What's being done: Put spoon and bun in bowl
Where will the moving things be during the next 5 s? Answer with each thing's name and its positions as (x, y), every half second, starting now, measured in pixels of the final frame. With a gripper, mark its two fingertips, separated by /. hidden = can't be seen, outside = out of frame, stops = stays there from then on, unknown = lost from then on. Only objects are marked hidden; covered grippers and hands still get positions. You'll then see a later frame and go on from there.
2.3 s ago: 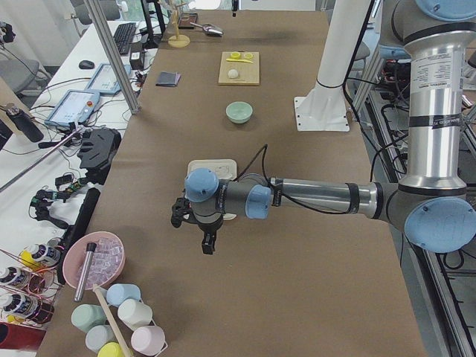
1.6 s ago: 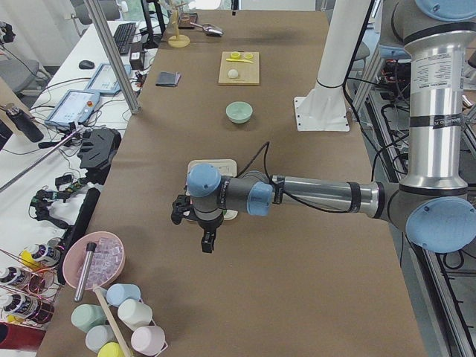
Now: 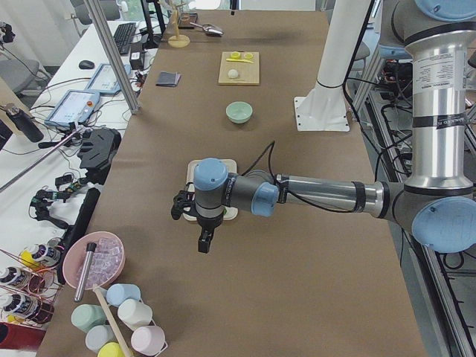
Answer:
robot's left gripper: (206, 250)/(213, 226) (203, 246)/(212, 223) (204, 247)/(212, 224) (203, 247)/(211, 223) (203, 246)/(211, 222) (202, 246)/(211, 222) (203, 246)/(211, 223) (197, 238)/(205, 215) (193, 204)/(199, 184) (200, 184)/(201, 167) (205, 184)/(206, 171)
robot's right gripper: (233, 14)/(232, 9) (233, 14)/(232, 9) (233, 14)/(232, 9) (233, 14)/(232, 9) (232, 15)/(231, 9) (233, 15)/(231, 9) (233, 15)/(231, 10) (228, 20)/(227, 15) (223, 33)/(223, 29) (222, 45)/(223, 41) (222, 53)/(223, 49)

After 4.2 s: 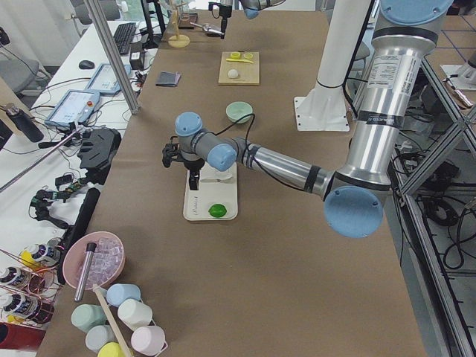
white spoon: (217, 177) (217, 177) (217, 177) (217, 176) (217, 170) (218, 158) (223, 121) (228, 105) (233, 111) stops
robot's left gripper: (196, 190)/(199, 171) (202, 183)/(203, 169) (208, 184)/(209, 173) (213, 183)/(214, 173) (214, 180)/(215, 177) (212, 164)/(213, 161) (216, 117)/(216, 114) (229, 102)/(229, 100) (229, 107)/(228, 97) (227, 107)/(227, 93) (224, 106)/(223, 91)
robot's right gripper: (223, 39)/(224, 35) (222, 49)/(223, 46) (223, 55)/(224, 51) (224, 57)/(225, 53) (224, 57)/(225, 53) (224, 58)/(225, 54) (226, 65)/(227, 61) (230, 70)/(230, 65) (232, 73)/(233, 68) (233, 74)/(234, 69) (235, 75)/(235, 73)

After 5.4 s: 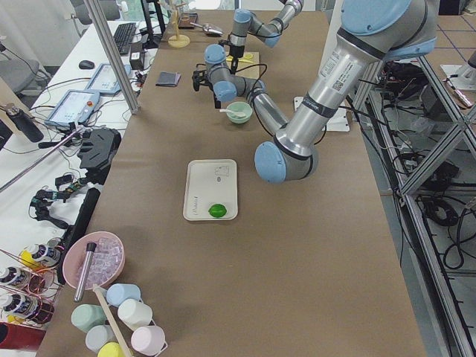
robot's left gripper: (218, 109)/(218, 93) (205, 126)/(208, 109) (203, 130)/(206, 113) (197, 141)/(201, 123) (192, 167)/(199, 149) (200, 188)/(206, 169) (202, 215)/(209, 193) (202, 245)/(208, 219) (196, 244)/(201, 218) (196, 257)/(201, 232) (188, 254)/(195, 228)
robot's right gripper: (233, 81)/(233, 79) (240, 99)/(240, 98) (237, 104)/(240, 100) (234, 84)/(237, 79) (224, 51)/(226, 46) (224, 33)/(225, 27) (229, 22)/(229, 16) (233, 16)/(232, 10) (236, 13)/(236, 7) stops

